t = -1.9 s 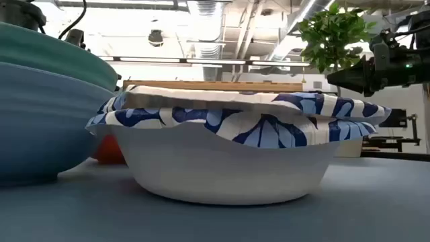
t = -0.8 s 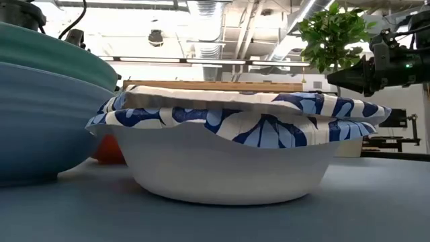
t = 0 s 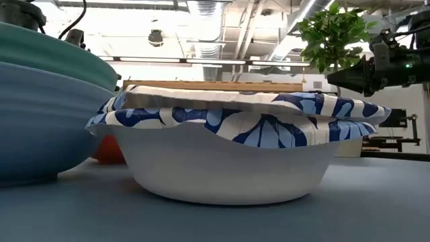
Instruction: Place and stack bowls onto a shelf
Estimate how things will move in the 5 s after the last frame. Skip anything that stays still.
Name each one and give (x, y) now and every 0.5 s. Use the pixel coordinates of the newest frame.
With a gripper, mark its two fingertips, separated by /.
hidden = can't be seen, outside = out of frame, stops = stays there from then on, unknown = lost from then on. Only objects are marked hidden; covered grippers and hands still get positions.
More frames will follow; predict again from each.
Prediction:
robot's left gripper: (119, 87)/(121, 78) (119, 87)/(121, 78) (119, 87)/(121, 78) (119, 87)/(121, 78) (119, 87)/(121, 78) (119, 88)/(121, 77) (119, 87)/(121, 77) (121, 74)/(121, 60) (113, 17)/outside (116, 19)/outside (112, 25)/outside
robot's right gripper: (328, 78)/(328, 82) (328, 78)/(328, 83) (328, 79)/(328, 83) (328, 79)/(328, 83) (328, 75)/(328, 84) (327, 79)/(328, 89) (327, 67)/(327, 78) (334, 51)/(330, 64) (345, 13)/(338, 25) outside/(340, 12) (316, 11)/(315, 27)

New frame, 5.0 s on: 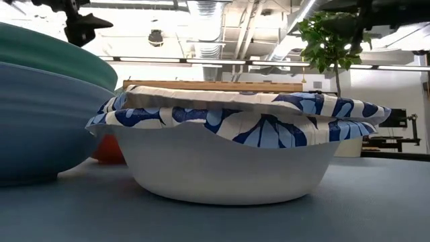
robot's left gripper: (112, 25)/outside (92, 44)/(91, 18) (96, 33)/(94, 4) (95, 41)/(91, 13) (94, 42)/(87, 14) (96, 44)/(90, 17) (96, 44)/(90, 17) (95, 45)/(90, 18) (90, 63)/(86, 39) (83, 75)/(80, 55) (86, 89)/(87, 78)
robot's right gripper: (316, 11)/(315, 27) (302, 55)/(304, 69) (307, 55)/(308, 73) (311, 51)/(311, 70) (309, 68)/(311, 86) (307, 79)/(309, 96) stops

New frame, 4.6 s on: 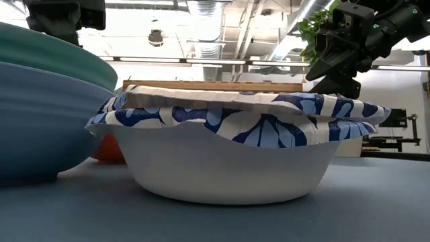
pink bowl: hidden hidden hidden hidden hidden hidden hidden (129, 86) (140, 69) (151, 52) (161, 41)
red bowl: (118, 138) (118, 138) (118, 138) (118, 138) (118, 138) (115, 138) (112, 138) stops
robot's left gripper: (81, 77)/(78, 58) (85, 93)/(88, 83) (83, 104)/(89, 96) (85, 105)/(94, 101) (81, 115)/(87, 114) (87, 112)/(89, 111) (95, 102)/(95, 102) (106, 84)/(106, 84) (117, 41)/(117, 41) (139, 21)/(139, 21) (151, 45)/(151, 45)

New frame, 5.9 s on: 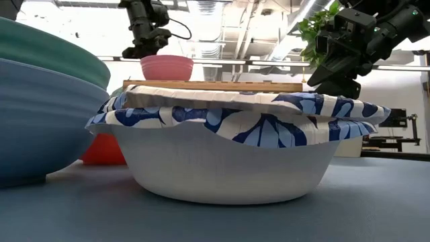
robot's left gripper: (154, 71)/(154, 71) (155, 71)/(155, 71) (156, 71)/(156, 71) (156, 75)/(156, 75) (156, 76)/(156, 76) (154, 77)/(160, 72) (147, 63)/(154, 59) (131, 20)/(136, 11) (110, 9)/outside (93, 52)/(99, 38) (87, 72)/(93, 58)

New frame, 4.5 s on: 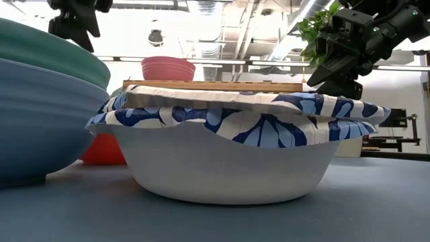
red bowl: (110, 138) (110, 138) (110, 138) (110, 138) (110, 138) (110, 138) (105, 138) (98, 137) (95, 136) (98, 114) (111, 69)
robot's left gripper: (93, 52)/(99, 38) (87, 72)/(93, 58) (85, 86)/(91, 75) (83, 96)/(90, 85) (85, 108)/(92, 101) (82, 120)/(89, 116) (76, 126)/(81, 123) (83, 124)/(83, 123) (84, 123)/(84, 123) (90, 111)/(90, 111) (92, 91)/(92, 91)

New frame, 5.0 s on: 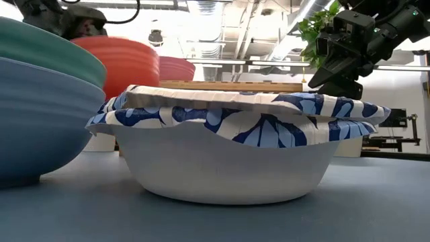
red bowl: (111, 69) (112, 31) (117, 1) hidden hidden hidden (160, 9) (165, 34) (166, 41) (166, 48) (167, 53)
robot's left gripper: (92, 91)/(92, 91) (94, 58)/(94, 58) (110, 12)/(110, 12) outside outside outside (148, 20)/(148, 20) (150, 44)/(150, 44) (151, 48)/(151, 48) (153, 54)/(153, 54) (153, 56)/(153, 56)

